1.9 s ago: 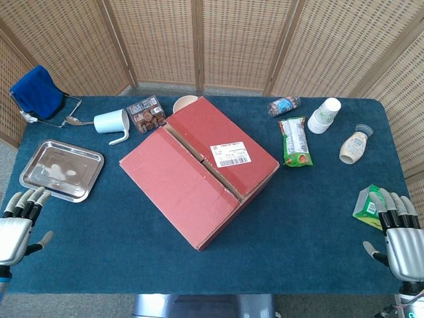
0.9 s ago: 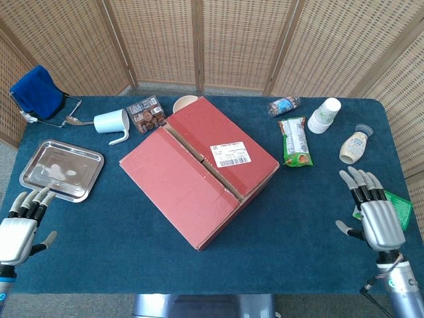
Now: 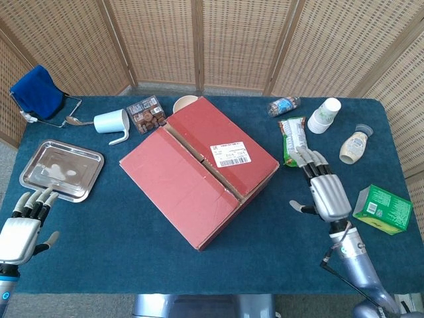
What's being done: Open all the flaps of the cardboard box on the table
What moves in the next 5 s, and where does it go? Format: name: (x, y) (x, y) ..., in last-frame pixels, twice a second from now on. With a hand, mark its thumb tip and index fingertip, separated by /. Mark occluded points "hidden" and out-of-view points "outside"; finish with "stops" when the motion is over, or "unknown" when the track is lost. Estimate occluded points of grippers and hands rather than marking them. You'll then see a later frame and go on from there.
red cardboard box: (199, 170) (199, 170) (199, 170) (199, 170) (199, 170) (199, 170) (199, 170) (199, 169) (200, 168) (202, 165) (204, 162)
right robot hand: (290, 202)/(290, 153) (272, 193)/(271, 143) (262, 187)/(264, 137) (255, 190)/(257, 139) (252, 192)/(251, 136) (255, 188)/(256, 131) (262, 178)/(268, 119) (264, 157)/(270, 115) (266, 150)/(266, 112) (273, 141)/(267, 105) (275, 139)/(256, 109)

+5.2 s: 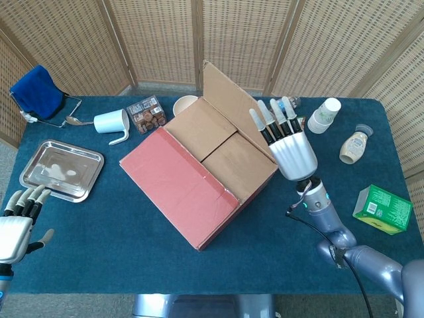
left robot hand: (53, 231)/(50, 191) (53, 231)/(50, 191) (54, 231)/(51, 191) (54, 231)/(51, 191) (54, 231)/(50, 191) (53, 231)/(49, 191) (52, 231)/(48, 191) (52, 226)/(47, 184) (71, 214)/(74, 170) (105, 196)/(113, 150) (129, 177)/(134, 132)
right robot hand: (276, 138)/(251, 110) (285, 140)/(255, 111) (285, 151)/(262, 113) (293, 148)/(283, 119) (309, 166)/(301, 138) (327, 198)/(318, 178) (349, 222)/(345, 205) (354, 229)/(355, 190) stops

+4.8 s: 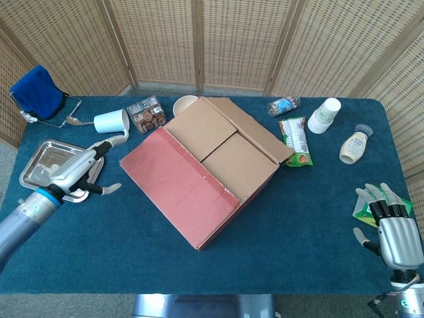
left robot hand: (121, 185)/(126, 138) (140, 166)/(146, 123) (158, 155)/(168, 121) (176, 156)/(182, 124) (176, 155)/(177, 137) (175, 154)/(178, 140) (177, 152)/(178, 141) (173, 150)/(169, 131) (183, 141)/(177, 118) (191, 132)/(183, 125) (196, 129)/(184, 134)
right robot hand: (354, 229)/(356, 189) (353, 229)/(356, 189) (352, 231)/(355, 189) (354, 230)/(359, 188) (354, 230)/(360, 187) (352, 232)/(357, 187) (351, 232)/(355, 188) (349, 233)/(354, 188) stops

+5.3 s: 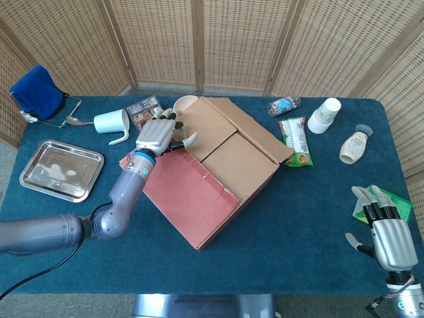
red cardboard box: (203, 168) (203, 168) (203, 168) (202, 168) (201, 169) (199, 171) (192, 178) (183, 186) stops
left robot hand: (197, 134)/(184, 138) (193, 135)/(177, 138) (185, 136)/(170, 140) (166, 137)/(149, 142) (156, 145)/(139, 150) (148, 157)/(128, 160) (133, 183)/(113, 181) (106, 208)/(96, 202) (98, 215)/(107, 195) (100, 214)/(119, 181) (101, 210)/(119, 174)

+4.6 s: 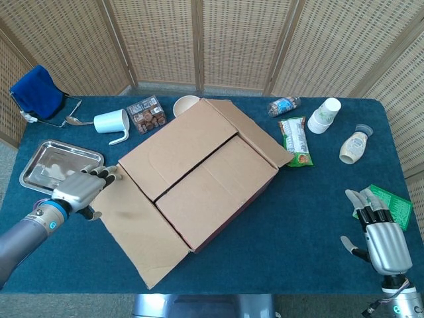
red cardboard box: (186, 184) (183, 186) (183, 186) (183, 186) (183, 186) (183, 186) (183, 186) (182, 185) (180, 183) (178, 182) (178, 179)
left robot hand: (101, 214)/(121, 178) (101, 209)/(119, 173) (111, 202)/(130, 166) (126, 201)/(146, 166) (144, 209)/(172, 178) (160, 203)/(188, 176) (170, 199)/(194, 169) (169, 193)/(193, 165) (161, 181)/(186, 155) (139, 158)/(162, 130) (107, 140)/(124, 104)

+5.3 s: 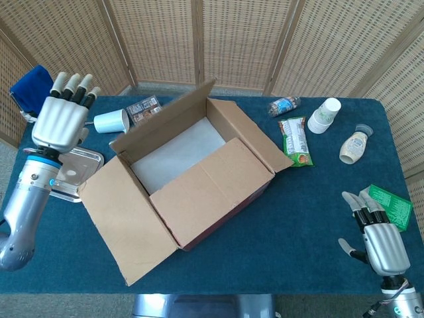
red cardboard box: (178, 178) (179, 182) (179, 182) (179, 182) (179, 182) (178, 182) (178, 180) (177, 174) (174, 168) (174, 169) (176, 174)
left robot hand: (86, 131)/(99, 89) (101, 144)/(117, 106) (143, 173)/(169, 140) (172, 188)/(201, 160) (172, 181)/(200, 154) (161, 164)/(189, 137) (141, 141)/(168, 113) (120, 129)/(144, 93) (106, 126)/(122, 81) (106, 131)/(121, 81) (119, 136)/(138, 95)

